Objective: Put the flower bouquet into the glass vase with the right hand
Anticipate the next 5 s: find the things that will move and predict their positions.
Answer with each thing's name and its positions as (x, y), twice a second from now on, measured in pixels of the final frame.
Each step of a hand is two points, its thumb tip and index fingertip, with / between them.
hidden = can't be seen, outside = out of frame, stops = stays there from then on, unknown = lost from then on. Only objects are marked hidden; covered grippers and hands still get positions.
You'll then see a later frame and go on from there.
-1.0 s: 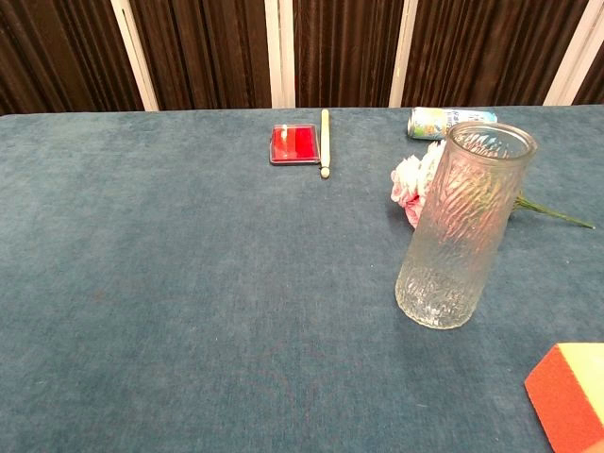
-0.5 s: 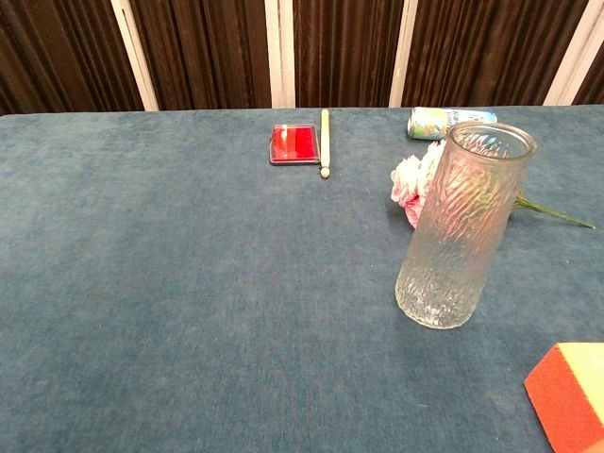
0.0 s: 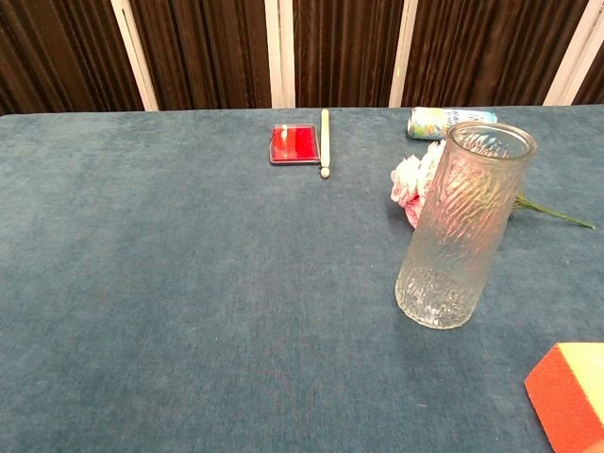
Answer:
pink flower bouquet: (467, 190) (467, 190) (467, 190) (467, 190) (467, 190) (467, 189) (466, 186) (474, 127) (574, 19) (593, 54) (570, 35)
right robot hand: outside outside (574, 209)/(544, 126) (512, 215)/(477, 147) (482, 212)/(451, 165) (467, 210)/(446, 175) (460, 204)/(447, 181) (471, 133)/(456, 121) outside outside outside

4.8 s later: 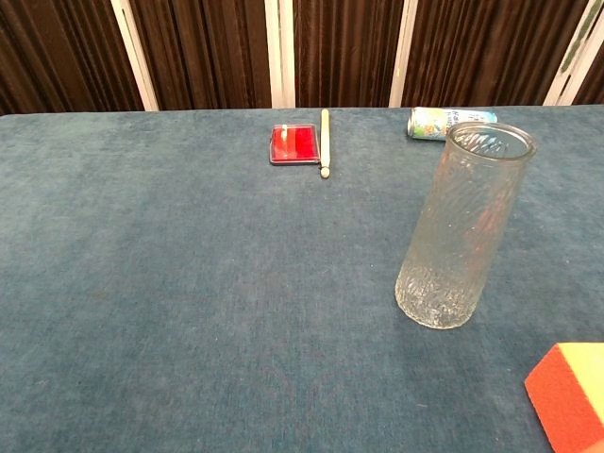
pink flower bouquet: (581, 36) (552, 34) (528, 30) (514, 41) (486, 76) (483, 84) (489, 81) stops
right robot hand: outside outside outside outside (459, 28)/(467, 19) (482, 39)/(493, 19) outside outside outside outside outside

